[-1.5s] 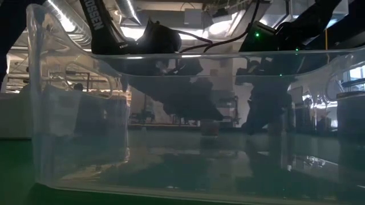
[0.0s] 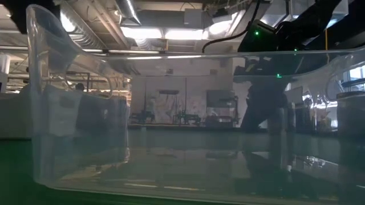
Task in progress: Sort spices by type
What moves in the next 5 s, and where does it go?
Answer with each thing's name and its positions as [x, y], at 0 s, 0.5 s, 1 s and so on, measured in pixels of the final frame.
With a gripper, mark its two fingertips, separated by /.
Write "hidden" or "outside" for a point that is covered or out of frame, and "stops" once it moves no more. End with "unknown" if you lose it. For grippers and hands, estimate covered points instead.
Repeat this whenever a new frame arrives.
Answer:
robot's left gripper: [73, 56]/[75, 54] [64, 102]/[68, 102] [69, 110]/[74, 110] [71, 93]/[75, 92] [103, 63]/[107, 58] [149, 77]/[153, 69] [162, 95]/[163, 89] [161, 94]/[160, 89] stops
robot's right gripper: [244, 131]/[244, 128] [242, 130]/[243, 127] [242, 130]/[243, 127] [235, 125]/[237, 124] [238, 110]/[240, 111] [285, 89]/[286, 93] outside/[364, 89] outside outside outside outside

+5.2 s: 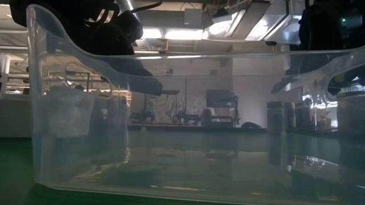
small glass jar of brown spice: hidden hidden hidden hidden [278, 104] [249, 122] [243, 124] [243, 124] [243, 124] [243, 124] [245, 121]
robot's left gripper: [161, 93]/[160, 88] [161, 93]/[160, 88] [161, 93]/[160, 88] [161, 93]/[160, 88] [161, 93]/[160, 88] [161, 92]/[160, 88] [161, 92]/[160, 88] [186, 85]/[192, 77] [236, 98]/[248, 93] [244, 119]/[257, 117] [251, 116]/[257, 116]
robot's right gripper: outside outside outside outside [287, 95]/[288, 96] [258, 117]/[258, 116] [254, 122]/[252, 120] [285, 110]/[281, 107] [295, 134]/[292, 129] [296, 140]/[295, 133] [291, 137]/[290, 130]

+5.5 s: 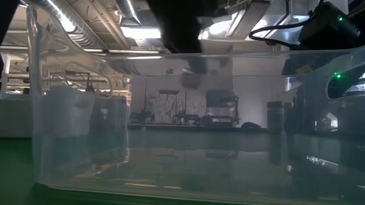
small glass jar of brown spice: [192, 76] [110, 70] [72, 71] hidden hidden hidden hidden hidden hidden hidden hidden
robot's left gripper: [201, 73]/[204, 72] [118, 59]/[118, 60] [64, 84]/[67, 82] [55, 113]/[59, 115] [52, 113]/[57, 116] [84, 69]/[89, 62] [139, 41]/[142, 29] [191, 63]/[195, 54] [193, 70]/[195, 62] [193, 69]/[195, 59] [195, 63]/[197, 50]
robot's right gripper: [286, 133]/[286, 127] [284, 132]/[284, 126] [282, 130]/[283, 125] [279, 128]/[281, 123] [279, 128]/[280, 123] [283, 130]/[281, 126] [290, 109]/[283, 111] [340, 54]/[318, 75] outside outside outside

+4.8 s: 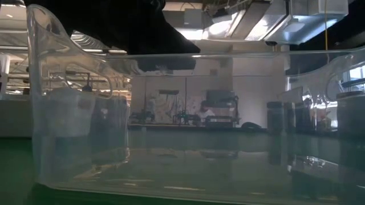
small glass jar of dark spice: hidden hidden hidden hidden hidden [262, 80] [241, 116] [245, 123] stops
robot's left gripper: [194, 64]/[197, 52] [195, 62]/[198, 49] [195, 62]/[198, 50] [195, 62]/[198, 50] [196, 59]/[199, 46] [182, 83]/[184, 81] [163, 105]/[165, 110] [161, 108]/[163, 112] [177, 92]/[186, 87] [208, 72]/[221, 61] [234, 98]/[247, 93]
robot's right gripper: outside outside outside outside outside/[360, 52] [269, 82]/[262, 79] [245, 116]/[241, 115] [246, 127]/[245, 127] [278, 95]/[267, 101] [285, 110]/[276, 108] [284, 122]/[279, 118]

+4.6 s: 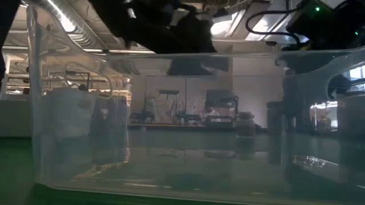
small glass jar of dark spice: [245, 125] [245, 125] [245, 125] [243, 123] [216, 87] [162, 74] [103, 69] [70, 77] [58, 91] hidden hidden
robot's left gripper: [215, 76]/[227, 67] [237, 103]/[250, 100] [245, 114]/[258, 115] [250, 121]/[257, 122] [228, 86]/[234, 85] [163, 61]/[167, 57] [96, 64]/[97, 60] [83, 74]/[83, 73] [71, 109]/[72, 109] [68, 118]/[71, 120] [68, 95]/[68, 97]
robot's right gripper: [288, 117]/[279, 114] [282, 120]/[277, 117] [276, 117]/[273, 113] [273, 114]/[270, 110] [272, 114]/[269, 110] [271, 113]/[268, 109] [270, 112]/[268, 108] [270, 112]/[268, 109] [270, 112]/[268, 108] [267, 109]/[265, 106] [267, 109]/[266, 106]

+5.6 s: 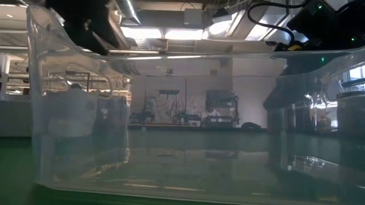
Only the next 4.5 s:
robot's left gripper: [107, 55]/[117, 47] [99, 82]/[113, 83] [105, 88]/[119, 89] [102, 99]/[117, 102] [106, 104]/[114, 106] [105, 103]/[114, 106] [106, 103]/[114, 107] [105, 103]/[113, 106] [112, 81]/[120, 83] [115, 54]/[121, 52]
robot's right gripper: [267, 109]/[265, 106] [251, 97]/[257, 96] [251, 101]/[257, 98] [252, 102]/[257, 98] [252, 102]/[257, 98] [252, 102]/[257, 98] [252, 102]/[257, 98] [252, 102]/[257, 98] [252, 102]/[257, 98] [249, 98]/[254, 94]

